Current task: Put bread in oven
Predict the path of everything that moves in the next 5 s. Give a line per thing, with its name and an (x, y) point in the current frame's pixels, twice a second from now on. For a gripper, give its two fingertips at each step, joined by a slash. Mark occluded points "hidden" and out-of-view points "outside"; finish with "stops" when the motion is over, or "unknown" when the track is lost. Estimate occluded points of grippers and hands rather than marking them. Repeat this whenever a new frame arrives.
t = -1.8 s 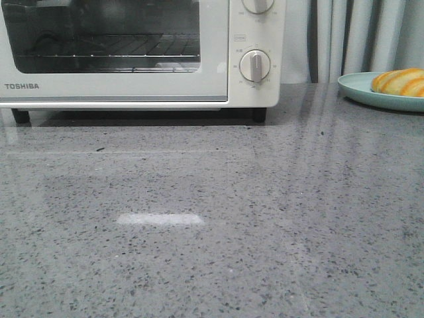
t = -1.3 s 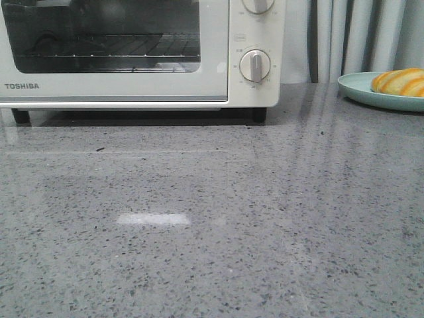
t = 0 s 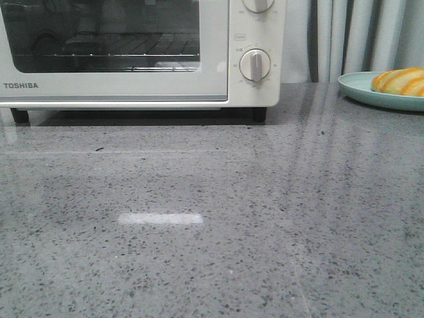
oven door with glass window: (111, 41) (111, 41) (111, 42) (109, 54) (102, 103) (100, 123) (99, 133) stops
striped croissant bread: (405, 83) (405, 83) (405, 83) (405, 83) (405, 83) (405, 83) (405, 83) (405, 82) (405, 82) (392, 48) hidden
wire oven rack: (121, 46) (121, 46) (121, 46) (120, 46) (119, 51) (116, 56) (114, 60) stops
right gripper: outside outside outside outside outside outside outside outside (412, 95)/(401, 83) (415, 40)/(384, 34) outside

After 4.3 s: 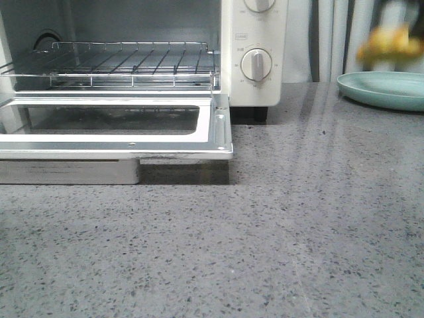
striped croissant bread: (392, 48) hidden (75, 21) (83, 27) (96, 36) (110, 45) stops
right gripper: (415, 40)/(384, 34) outside (111, 22)/(99, 12) outside outside outside outside outside outside outside outside

